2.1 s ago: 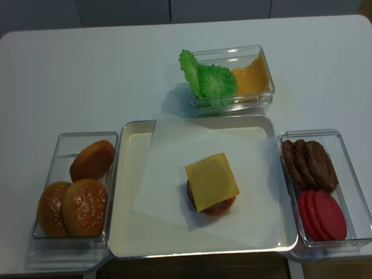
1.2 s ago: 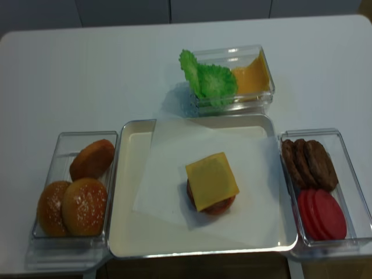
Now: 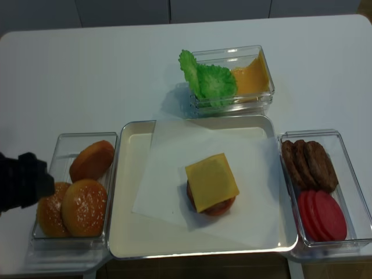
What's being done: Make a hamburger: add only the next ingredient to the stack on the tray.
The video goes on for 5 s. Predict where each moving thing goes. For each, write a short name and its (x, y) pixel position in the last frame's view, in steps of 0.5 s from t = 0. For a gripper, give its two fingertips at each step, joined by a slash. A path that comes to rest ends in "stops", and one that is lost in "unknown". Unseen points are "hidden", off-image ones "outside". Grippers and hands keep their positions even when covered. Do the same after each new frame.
sesame top bun: (85, 208) (85, 208) (85, 208) (85, 208) (85, 208) (85, 208) (87, 207) (89, 205) (92, 204) (98, 202) (100, 202)
sesame top bun: (58, 209) (58, 209) (58, 209) (58, 209) (58, 209) (60, 209) (63, 209) (67, 208) (71, 207) (77, 205) (79, 204)
plain bottom bun: (92, 162) (92, 162) (92, 162) (92, 162) (92, 162) (92, 161) (94, 159) (97, 156) (101, 155) (105, 155) (106, 155)
clear bun container: (78, 187) (78, 187) (78, 187) (78, 187) (78, 187) (79, 186) (79, 186) (79, 186) (82, 186) (85, 184) (86, 184)
paper-lined metal tray: (201, 187) (201, 187) (201, 187) (201, 187) (201, 187) (201, 187) (201, 187) (201, 187) (204, 186) (208, 186) (209, 185)
burger stack with cheese: (212, 185) (212, 185) (212, 185) (212, 185) (212, 185) (212, 185) (212, 185) (212, 185) (214, 185) (218, 184) (219, 184)
clear container of patties and tomato slices: (324, 188) (324, 188) (324, 188) (324, 188) (324, 188) (324, 188) (324, 188) (325, 188) (327, 188) (331, 187) (332, 187)
black robot gripper: (53, 185)/(46, 194) (43, 185)/(36, 192) (57, 198)/(51, 205) (57, 195)/(50, 203) (58, 196)/(52, 203) (59, 196)/(53, 203) (60, 196)/(55, 203) (65, 194)/(59, 203) (69, 192)/(63, 200) (72, 189)/(68, 197) (69, 192)/(66, 197)

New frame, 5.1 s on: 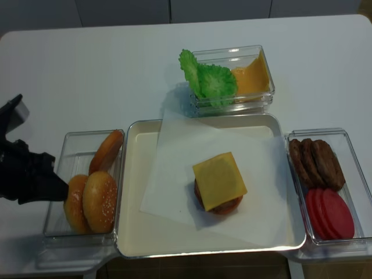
sesame top bun: (100, 202) (101, 201) (102, 200) (102, 200) (101, 201) (101, 201) (101, 201) (101, 201) (101, 201) (101, 196) (102, 178)
black robot gripper: (68, 192)/(66, 197) (70, 189)/(68, 195) (74, 183)/(71, 190) (77, 179)/(73, 186) (79, 177)/(74, 184) (88, 184)/(78, 191) (104, 192)/(89, 199) (102, 197)/(90, 202) (97, 201)/(89, 205) (95, 198)/(89, 201) (96, 179)/(90, 183)

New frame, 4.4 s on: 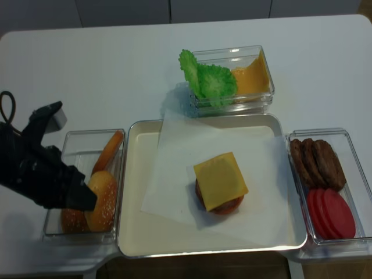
sesame top bun: (101, 201) (101, 183) (102, 165) (123, 131) (156, 117) (189, 122) (212, 133) (216, 142) (220, 150) (224, 158) (223, 162)
black robot gripper: (95, 203)/(89, 206) (96, 184)/(90, 188) (96, 166)/(91, 170) (116, 132)/(110, 138) (148, 117)/(143, 124) (180, 120)/(176, 128) (204, 130)/(199, 139) (208, 139)/(203, 147) (212, 147)/(207, 155) (216, 155)/(210, 163) (215, 157)/(210, 166)

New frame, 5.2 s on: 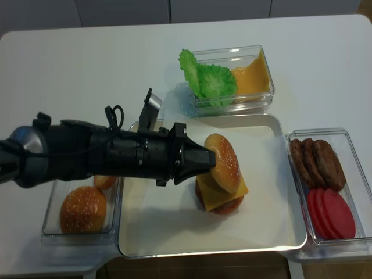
sesame top bun: (223, 163) (223, 165) (223, 167) (225, 168) (225, 169) (224, 170) (222, 175) (214, 175) (215, 175) (217, 176) (219, 178)
black robot gripper: (215, 159)/(210, 167) (215, 161)/(210, 169) (216, 163)/(210, 170) (216, 165)/(211, 172) (216, 166)/(211, 175) (217, 167)/(210, 178) (216, 173)/(206, 188) (210, 168)/(198, 186) (211, 167)/(199, 186) (214, 170)/(201, 188) (216, 177)/(202, 194)

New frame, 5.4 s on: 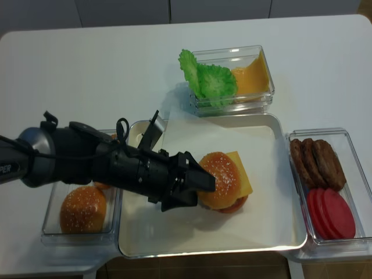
black robot gripper: (215, 184)/(198, 199) (217, 178)/(200, 196) (219, 175)/(203, 195) (221, 173)/(206, 194) (219, 170)/(201, 190) (217, 167)/(200, 187) (216, 163)/(200, 184) (211, 158)/(196, 180) (158, 157)/(145, 174) (106, 155)/(94, 167) (66, 154)/(56, 163)

